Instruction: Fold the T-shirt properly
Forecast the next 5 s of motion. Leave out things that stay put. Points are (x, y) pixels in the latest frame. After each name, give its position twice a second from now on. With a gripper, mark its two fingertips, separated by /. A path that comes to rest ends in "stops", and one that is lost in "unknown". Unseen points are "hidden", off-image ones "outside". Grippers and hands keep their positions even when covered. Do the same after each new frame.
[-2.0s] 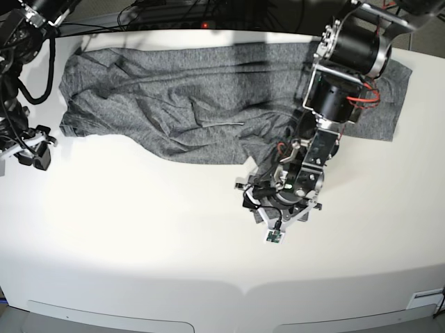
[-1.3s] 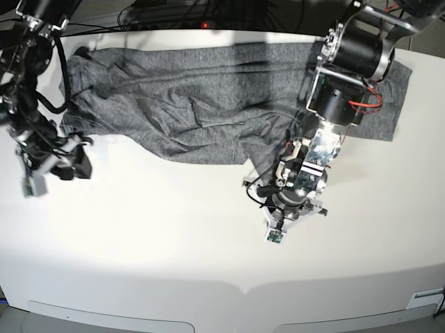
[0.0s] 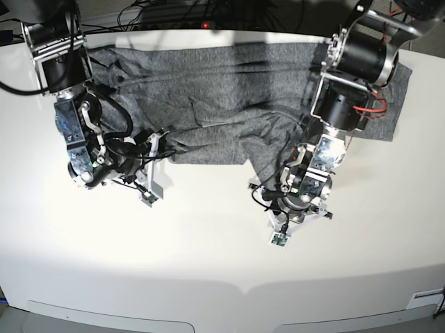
grey T-shirt: (235, 101) (235, 101) (235, 101) (234, 107) (232, 113) (232, 104) (233, 93) (234, 88) stops
robot's left gripper: (281, 212)/(280, 212) (281, 212)/(280, 211) (281, 212)/(280, 211) (282, 213)/(282, 212) (315, 226)/(314, 226) (359, 223)/(358, 223) (360, 163)/(359, 163) (358, 128)/(358, 127) (356, 135)/(356, 134) (361, 133)/(360, 132) (366, 112)/(365, 111)
robot's right gripper: (168, 154)/(161, 162) (179, 157)/(170, 167) (179, 147)/(171, 156) (174, 170)/(173, 171) (139, 193)/(138, 193) (140, 172)/(139, 173) (138, 116)/(138, 117) (122, 75)/(122, 75) (137, 70)/(136, 71) (133, 77)/(132, 77) (126, 65)/(126, 65)

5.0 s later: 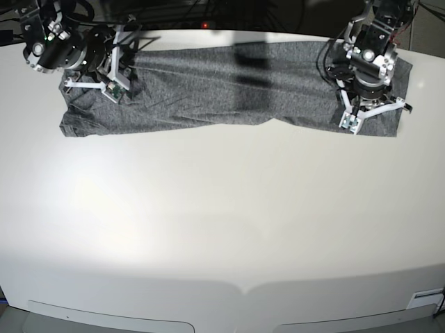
grey T-shirt: (235, 88) (235, 87) (235, 87) (239, 98) (245, 125) (245, 127) stops
robot's left gripper: (366, 112)/(365, 111) (369, 112)/(368, 111) (373, 117)/(372, 116) (362, 122)/(361, 122) (371, 157)/(370, 157) (383, 179)/(382, 179) (402, 172)/(393, 168) outside/(436, 169) (381, 144)/(371, 141) (392, 139)/(382, 136) (413, 149)/(404, 145)
robot's right gripper: (126, 65)/(126, 65) (160, 59)/(157, 62) (183, 67)/(167, 82) (206, 108)/(189, 117) (204, 125)/(188, 132) (204, 125)/(188, 132) (204, 124)/(188, 131) (204, 124)/(188, 131) (204, 125)/(188, 132) (204, 126)/(188, 133) (208, 164)/(190, 176)

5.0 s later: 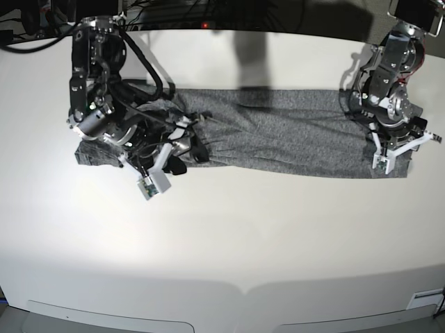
robot's left gripper: (413, 149)/(404, 145) (425, 155)/(400, 145) (440, 171)/(418, 162) outside outside outside outside/(432, 171) (425, 138)/(410, 143) (401, 140)/(387, 146) (401, 134)/(388, 139) (394, 136)/(392, 136)
robot's right gripper: (208, 164)/(190, 176) (206, 172)/(186, 189) (206, 172)/(186, 188) (205, 170)/(185, 186) (204, 168)/(184, 184) (203, 166)/(184, 182) (201, 142)/(180, 159) (163, 139)/(140, 156) (145, 142)/(121, 157) stops

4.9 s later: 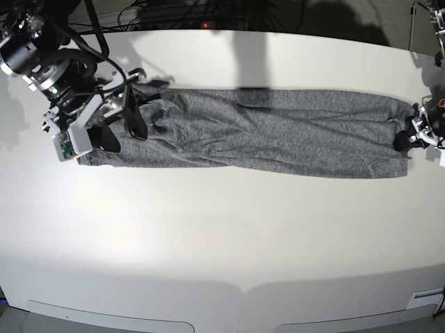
grey T-shirt: (246, 130) (243, 130) (242, 130) (242, 130) (244, 130) (244, 130) (241, 130) (235, 130) (229, 130) (222, 130) (216, 130)
robot's left gripper: (394, 135)/(392, 136) (387, 143)/(386, 143) (392, 145)/(383, 146) (391, 153)/(383, 155) (401, 156)/(393, 159) (384, 151)/(375, 153) (390, 154)/(389, 154) (374, 167)/(372, 167) (331, 148)/(330, 148) (299, 158)/(297, 157) (278, 153)/(276, 153)

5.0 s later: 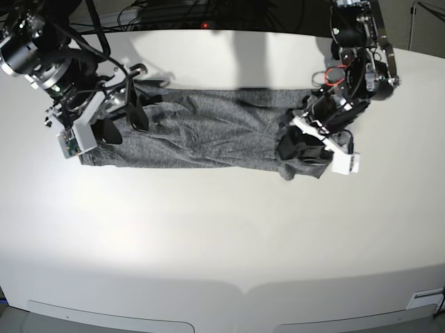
grey T-shirt: (216, 130) (206, 129) (206, 129) (206, 129) (206, 129) (206, 129) (206, 129) (206, 129) (205, 129) (202, 127) (200, 126)
robot's left gripper: (278, 153)/(276, 153) (256, 146)/(253, 145) (254, 152)/(231, 141) (323, 161)/(300, 144) (341, 147)/(316, 134) (329, 146)/(304, 135) (331, 141)/(307, 133) (320, 139)/(312, 137) (287, 135)/(286, 135) (220, 118)/(219, 118) (204, 109)/(203, 108)
robot's right gripper: (145, 135)/(122, 149) (146, 135)/(123, 149) (147, 150)/(123, 165) (181, 188)/(157, 215) (289, 137)/(270, 176) (297, 128)/(280, 168) (297, 127)/(280, 167) (296, 128)/(279, 167) (291, 134)/(272, 172) stops

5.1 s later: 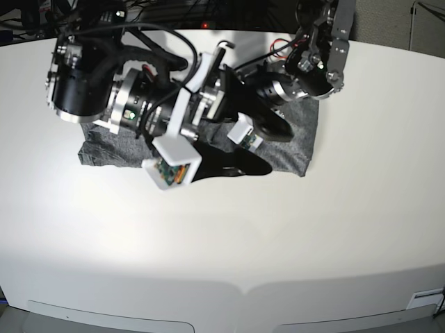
grey T-shirt: (200, 126) (200, 126) (200, 126) (200, 126) (200, 126) (200, 126) (200, 126) (200, 126) (217, 126) (249, 129) (274, 132)
robot's left gripper: (205, 114)/(199, 109) (225, 121)/(211, 109) (228, 148)/(215, 135) (216, 140)/(202, 124) (218, 140)/(203, 124) (219, 137)/(205, 121) (220, 138)/(206, 122) (297, 143)/(282, 130) (307, 128)/(293, 114) (325, 133)/(309, 121) (343, 131)/(326, 120)
robot's right gripper: (290, 134)/(272, 171) (218, 178)/(193, 200) (65, 150)/(42, 155) (69, 150)/(51, 150) (73, 168)/(57, 169) (65, 160)/(39, 159) (87, 146)/(68, 139) (113, 139)/(94, 135) (128, 164)/(127, 163) (214, 166)/(213, 167) (281, 175)/(280, 176)

